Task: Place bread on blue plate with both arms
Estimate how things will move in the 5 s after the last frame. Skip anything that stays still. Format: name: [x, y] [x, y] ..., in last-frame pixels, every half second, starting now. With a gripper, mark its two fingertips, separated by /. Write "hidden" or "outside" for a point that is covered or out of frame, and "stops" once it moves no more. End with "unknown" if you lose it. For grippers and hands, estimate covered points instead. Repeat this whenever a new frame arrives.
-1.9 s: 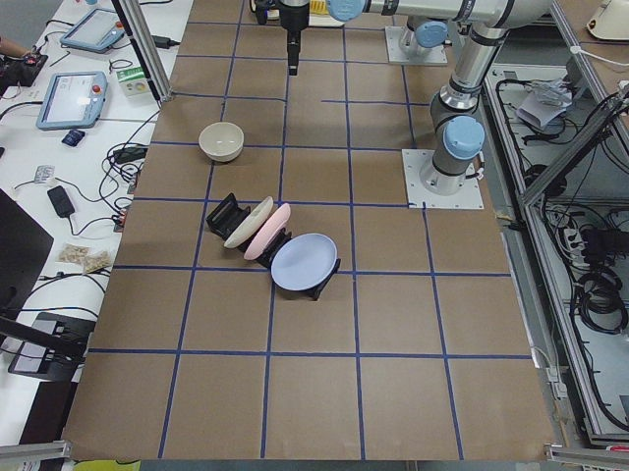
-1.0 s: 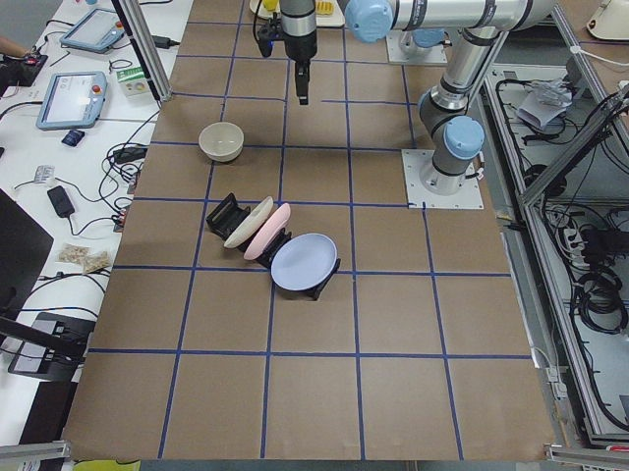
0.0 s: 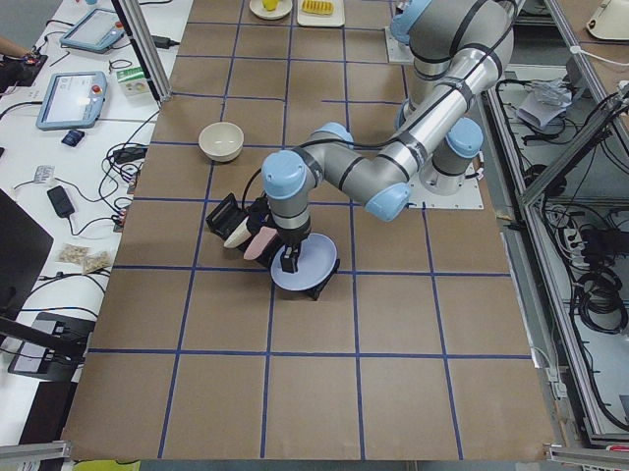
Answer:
blue plate: [304, 261] [304, 261] [304, 261] [304, 261] [306, 257] [309, 254] [312, 232] [316, 193] [320, 153] [309, 129] [295, 109]
right gripper: [286, 271]/[293, 272] [283, 283]/[291, 284] [281, 295]/[288, 297] [278, 307]/[286, 309] [281, 303]/[288, 304] [284, 298]/[290, 300] [289, 273]/[294, 274] [295, 229]/[300, 229] [301, 185]/[305, 185] [297, 155]/[302, 155] [291, 129]/[295, 129]

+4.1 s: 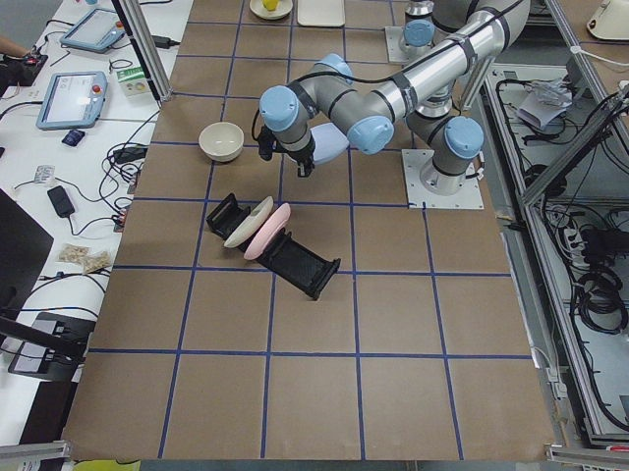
blue plate: [320, 145] [306, 125] [292, 105] [282, 92] [281, 97] stops
yellow ridged bread: hidden hidden hidden [285, 12] [286, 27] [284, 57] [282, 86] [284, 93] stops
right gripper: [302, 176]/[307, 176] [296, 150]/[300, 149] [290, 124]/[294, 123] [284, 105]/[288, 104] [281, 104]/[287, 100] [289, 91]/[292, 86] [297, 78]/[298, 72] [300, 79]/[301, 73] [300, 78]/[301, 71] [290, 71]/[292, 65] [282, 66]/[285, 60]
left gripper: outside outside outside [285, 16]/[285, 10] [284, 30]/[284, 24] [282, 59]/[282, 53] [280, 88]/[281, 82] [282, 95]/[283, 89] [283, 94]/[284, 87] [280, 74]/[281, 68] [277, 58]/[278, 52]

